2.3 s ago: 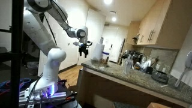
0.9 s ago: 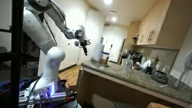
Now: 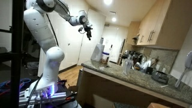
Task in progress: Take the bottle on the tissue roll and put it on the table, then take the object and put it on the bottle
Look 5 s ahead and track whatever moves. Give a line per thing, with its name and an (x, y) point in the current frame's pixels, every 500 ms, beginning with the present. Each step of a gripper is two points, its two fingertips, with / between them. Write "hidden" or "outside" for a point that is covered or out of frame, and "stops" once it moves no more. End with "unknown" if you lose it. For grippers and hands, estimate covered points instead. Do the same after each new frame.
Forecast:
gripper: (91, 40)/(92, 37) (97, 39)/(96, 36) (98, 39)/(96, 35) (99, 40)/(96, 38) (102, 40)/(98, 40) (101, 41)/(97, 40) (102, 41)/(98, 39) (103, 40)/(99, 39) (104, 40)/(100, 39) (103, 40)/(101, 40) (102, 40)/(102, 40)

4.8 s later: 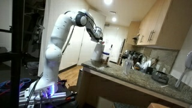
gripper: (102, 40)/(101, 40) (103, 40)/(102, 40) (104, 40)/(102, 39) (104, 40)/(100, 39) (96, 43)/(92, 42) (94, 33)/(90, 34) (95, 25)/(90, 27) (97, 28)/(93, 29) (101, 33)/(97, 33) (102, 36)/(97, 36) (102, 39)/(98, 39)

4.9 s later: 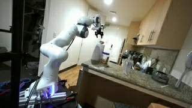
small bottle with dark cap: (102, 43) (102, 43) (102, 43) (102, 41) (102, 39) (103, 34) (108, 24) (115, 19) (122, 18) (128, 17) (139, 18)
gripper: (102, 39)/(98, 38) (103, 40)/(99, 40) (104, 43)/(100, 42) (104, 45)/(101, 44) (104, 44)/(101, 43) (105, 37)/(103, 37) (109, 24)/(107, 24) (119, 19)/(117, 18) (131, 18)/(129, 18) (131, 19)/(129, 18) (141, 18)/(140, 18)

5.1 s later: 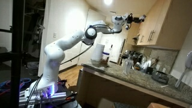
small bottle with dark cap: (142, 19) (139, 26) (135, 29) (131, 32) (125, 33) (121, 34) (116, 35) (114, 35) (112, 33) (109, 32) (109, 33)
gripper: (144, 21)/(143, 20) (141, 29)/(141, 27) (137, 31)/(139, 28) (131, 35)/(133, 33) (124, 37)/(127, 34) (121, 38)/(124, 36) (115, 37)/(118, 36) (114, 37)/(117, 37) (111, 35)/(114, 35) (108, 33)/(110, 34) (107, 34)/(109, 35)

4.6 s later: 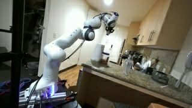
small bottle with dark cap: (109, 32) (109, 33) (110, 34) (111, 34) (107, 30) (103, 21) (106, 21) (110, 28) (109, 34) (111, 39) (113, 43)
gripper: (107, 33)/(110, 34) (106, 34)/(109, 35) (107, 34)/(110, 35) (110, 36)/(113, 36) (107, 32)/(110, 32) (100, 20)/(102, 19) (106, 19)/(108, 19) (111, 29)/(114, 29) (108, 35)/(110, 36) (110, 37)/(112, 38) (113, 43)/(116, 44)

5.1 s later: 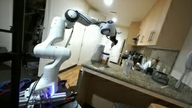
small bottle with dark cap: (113, 44) (110, 47) (110, 47) (112, 54) (113, 61) (114, 63) (114, 63) hidden hidden hidden hidden
gripper: (114, 43)/(116, 45) (110, 45)/(112, 47) (109, 45)/(111, 47) (110, 60)/(112, 62) (112, 64)/(115, 65) (112, 64)/(115, 65) (114, 62)/(117, 63) (113, 62)/(117, 63) (113, 62)/(116, 62) (113, 61)/(116, 62) (109, 47)/(112, 47)

